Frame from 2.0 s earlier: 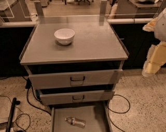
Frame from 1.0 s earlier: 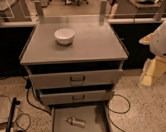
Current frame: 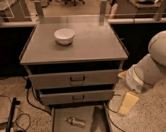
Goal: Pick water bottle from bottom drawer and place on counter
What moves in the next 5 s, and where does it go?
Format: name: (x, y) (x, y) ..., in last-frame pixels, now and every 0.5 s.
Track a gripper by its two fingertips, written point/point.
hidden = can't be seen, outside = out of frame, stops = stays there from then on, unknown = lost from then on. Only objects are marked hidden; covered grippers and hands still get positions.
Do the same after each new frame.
robot gripper: (118, 75)/(120, 115) (115, 80)/(118, 121) (113, 81)/(117, 122) (110, 83)/(114, 124) (103, 90)/(105, 129) (100, 99)/(100, 131) (98, 104)/(98, 131) (96, 105)/(95, 131) (94, 107)/(93, 131) (91, 108)/(89, 131) (88, 109)/(85, 131)

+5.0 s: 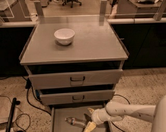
robot gripper: (88, 109)/(85, 131) (88, 111)/(85, 131) (87, 112)/(85, 131) (87, 112)/(83, 131) (86, 113)/(81, 131) (84, 114)/(81, 131) (82, 115)/(80, 131) (80, 118)/(77, 131) (79, 120)/(77, 129) (80, 120)/(78, 128) (82, 119)/(81, 127)

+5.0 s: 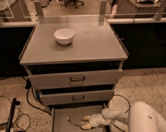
clear plastic water bottle: (78, 121) (82, 120) (86, 119) (91, 113) (95, 108) (98, 104) (98, 104) (100, 103) (106, 100) (110, 97) (110, 90)
robot gripper: (82, 119)/(81, 127) (87, 117)/(86, 125) (92, 115)/(91, 124) (96, 110)/(96, 119) (101, 104)/(100, 114) (104, 101)/(103, 110) (103, 100)/(103, 110) (106, 98)/(106, 110) (111, 96)/(113, 109) (115, 92)/(117, 107) (115, 84)/(117, 100)

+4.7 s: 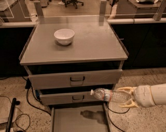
clear plastic water bottle: (111, 95) (109, 88) (106, 81) (102, 75) (100, 69) (97, 54) (96, 47) (94, 42) (93, 39) (93, 38) (95, 39)
robot gripper: (116, 90)/(119, 106) (114, 82)/(116, 97) (111, 74)/(113, 90) (109, 67)/(110, 83) (106, 62)/(107, 77) (103, 48)/(103, 61) (103, 42)/(101, 55) (101, 37)/(98, 50) (100, 34)/(97, 46) (101, 33)/(97, 44) (102, 35)/(99, 45)

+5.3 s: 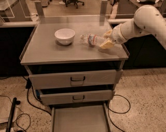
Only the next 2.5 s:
robot gripper: (103, 36)/(100, 46) (102, 37)/(99, 47) (101, 38)/(98, 48) (102, 37)/(98, 49) (104, 33)/(98, 53) (105, 31)/(98, 55)

